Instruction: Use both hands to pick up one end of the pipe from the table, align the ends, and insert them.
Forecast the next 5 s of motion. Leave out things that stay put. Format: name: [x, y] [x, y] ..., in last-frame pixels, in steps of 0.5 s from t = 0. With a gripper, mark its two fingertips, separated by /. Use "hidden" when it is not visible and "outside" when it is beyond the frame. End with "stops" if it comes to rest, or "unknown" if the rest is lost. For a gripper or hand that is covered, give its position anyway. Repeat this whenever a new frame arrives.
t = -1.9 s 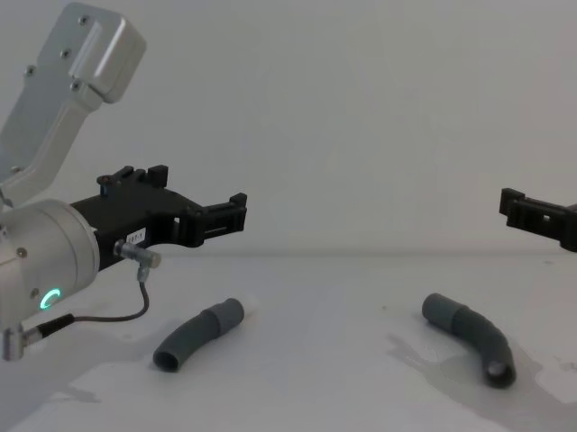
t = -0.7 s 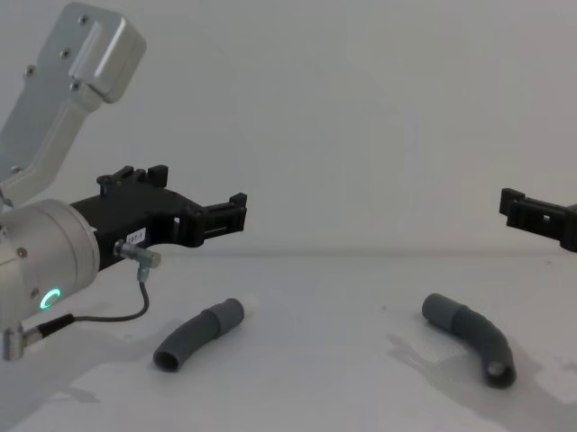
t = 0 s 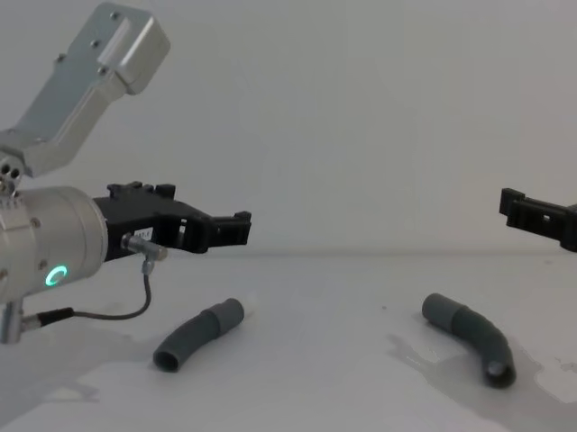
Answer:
robot's left gripper: [172, 191]/[244, 220] [162, 221]/[229, 248] [158, 260]/[219, 287] [160, 272]/[218, 301] [169, 280]/[226, 309] [179, 290]/[235, 319] [184, 298]/[239, 327] [195, 306]/[229, 324] [201, 310]/[221, 321] stops
robot's right gripper: [505, 199]/outside [505, 199]/outside [505, 199]/outside [505, 199]/outside [505, 199]/outside [505, 199]/outside [505, 199]/outside [505, 199]/outside [505, 199]/outside [491, 199]/[572, 186] [449, 239]/[522, 222]

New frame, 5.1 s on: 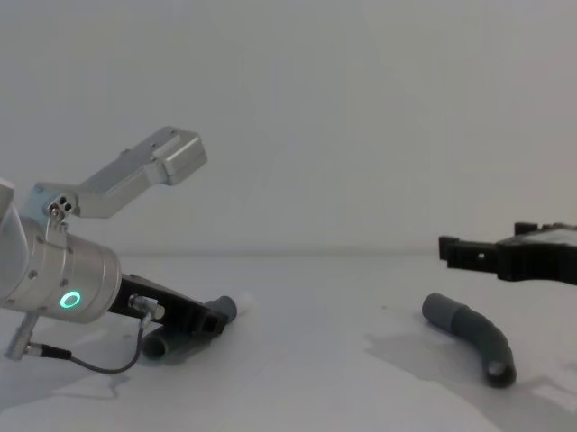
gray hose with white connector: [194, 324] [194, 324] [194, 324] [194, 324] [194, 324] [194, 324] [194, 324] [194, 324] [196, 315] [206, 282] [216, 253]
gray hose with wide socket: [475, 333] [475, 333] [475, 333] [475, 333] [475, 333] [475, 333] [469, 334] [464, 335] [461, 323] [455, 274] [452, 239]
robot's left gripper: [201, 311]/[221, 321] [201, 311]/[221, 321] [201, 311]/[221, 321] [201, 311]/[221, 321] [201, 311]/[221, 321] [201, 311]/[221, 321] [201, 311]/[221, 321] [201, 311]/[221, 321] [203, 309]/[222, 319] [217, 265]/[236, 276] [233, 234]/[247, 248]
robot's right gripper: [442, 249]/[513, 232] [436, 287]/[501, 269] [445, 304]/[508, 284] [441, 326]/[502, 305] [437, 334]/[498, 314] [431, 342]/[491, 322] [438, 341]/[478, 328] [450, 338]/[467, 332] [449, 335]/[466, 330] [442, 272]/[459, 267] [436, 235]/[450, 227]

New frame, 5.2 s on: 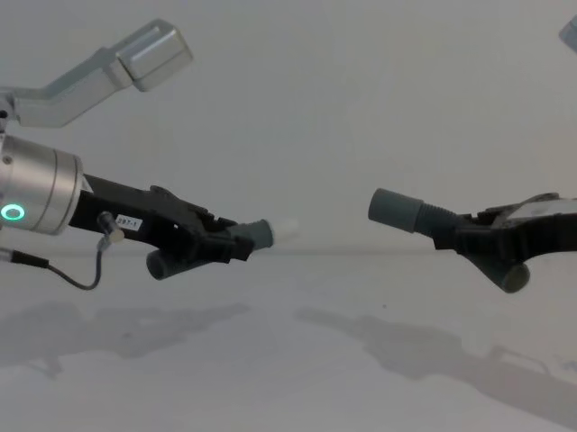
gray hose with white connector: [219, 246] [223, 242] [225, 249] [238, 254] [250, 259] [261, 263] [267, 265] [268, 265] [261, 271] [259, 273] [257, 275]
gray hose with wide socket: [453, 234] [468, 251] [479, 266] [476, 276] [473, 286] [470, 285] [465, 281] [463, 281] [463, 279] [464, 280] [465, 284]
robot's left gripper: [237, 230]/[249, 245] [244, 227]/[251, 245] [248, 235]/[250, 255] [264, 238]/[265, 258] [275, 244]/[276, 264] [285, 250]/[287, 269] [289, 251]/[291, 270] [290, 252]/[292, 271] [282, 258]/[284, 277] [281, 260]/[282, 279] [280, 262]/[282, 281]
robot's right gripper: [437, 237]/[449, 228] [451, 257]/[459, 244] [464, 271]/[470, 258] [466, 293]/[472, 279] [462, 299]/[467, 285] [454, 293]/[459, 278] [444, 286]/[450, 273] [440, 286]/[446, 273] [441, 286]/[447, 273] [443, 288]/[449, 274] [444, 292]/[449, 278]

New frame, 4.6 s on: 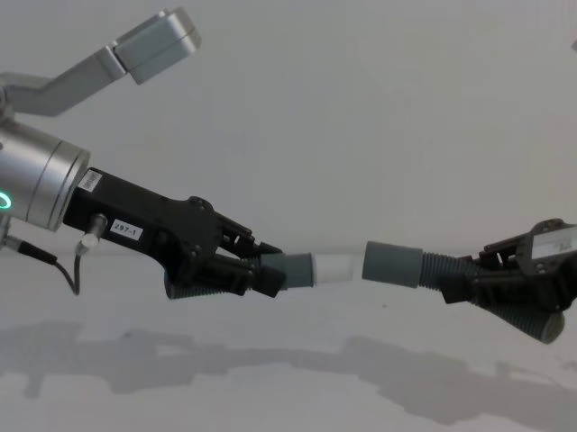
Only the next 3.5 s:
gray hose with wide socket: [464, 281] [465, 285] [466, 288] [466, 291] [462, 289] [453, 287] [437, 288] [426, 287]
robot's left gripper: [281, 260]/[283, 279] [280, 262]/[282, 282] [281, 264]/[283, 284] [285, 263]/[288, 283] [290, 263]/[292, 283] [293, 262]/[295, 282] [281, 262]/[283, 281] [271, 262]/[273, 281]
robot's right gripper: [443, 289]/[449, 275] [444, 293]/[449, 278] [445, 297]/[450, 282] [444, 298]/[450, 284] [441, 296]/[446, 282] [432, 294]/[438, 280] [416, 295]/[423, 281] [403, 295]/[410, 281]

